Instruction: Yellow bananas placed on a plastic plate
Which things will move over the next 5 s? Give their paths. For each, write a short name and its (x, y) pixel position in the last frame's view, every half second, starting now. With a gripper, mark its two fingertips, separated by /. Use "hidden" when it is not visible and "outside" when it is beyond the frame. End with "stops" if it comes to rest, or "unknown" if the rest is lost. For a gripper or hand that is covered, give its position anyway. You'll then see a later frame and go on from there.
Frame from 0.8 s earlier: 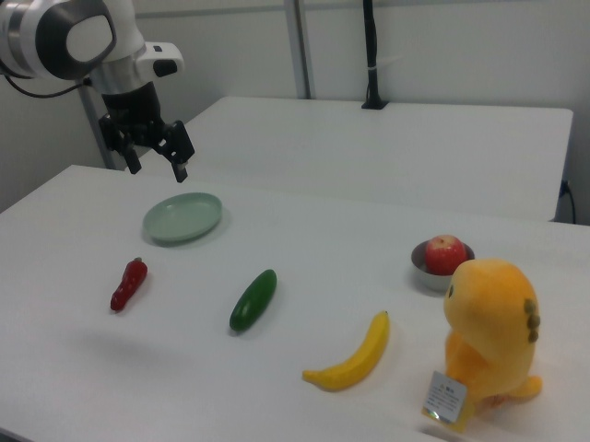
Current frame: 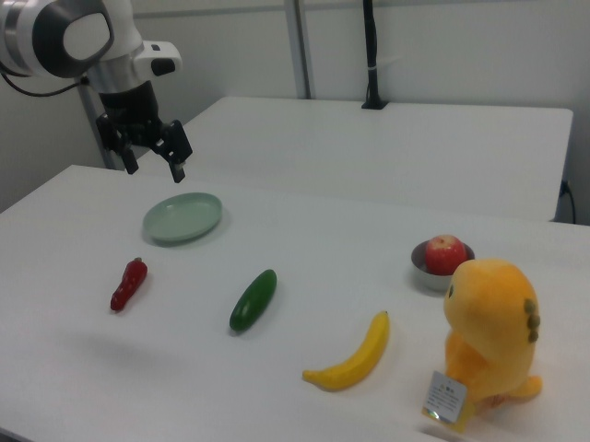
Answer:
yellow banana: (357, 363) (357, 363) (357, 363) (357, 363) (357, 363) (357, 364) (357, 364) (346, 344) (335, 324) (289, 264) (238, 204)
gripper: (179, 180)/(137, 172) (174, 205)/(131, 200) (263, 231)/(218, 227) (344, 270)/(300, 263) (382, 333)/(338, 320) (392, 354)/(350, 341) (389, 370)/(358, 360) (381, 371)/(366, 366) (362, 346)/(347, 341) (303, 266)/(290, 260) (242, 210)/(232, 203)

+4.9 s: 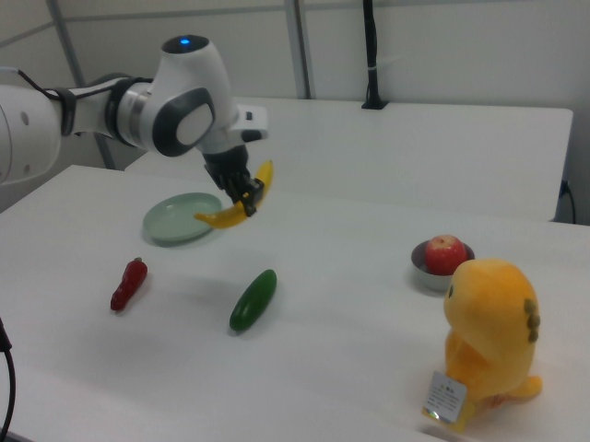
yellow banana: (242, 203) (217, 206) (192, 209) (177, 212) (181, 216) (184, 219) stops
gripper: (252, 214)/(241, 208) (208, 207)/(200, 200) (181, 217)/(174, 210) (179, 224)/(172, 217) (186, 228)/(179, 220) (189, 231)/(176, 216) (191, 209)/(172, 187) (190, 177)/(174, 154) (162, 181)/(149, 160) (145, 181)/(122, 161) (158, 177)/(120, 164)

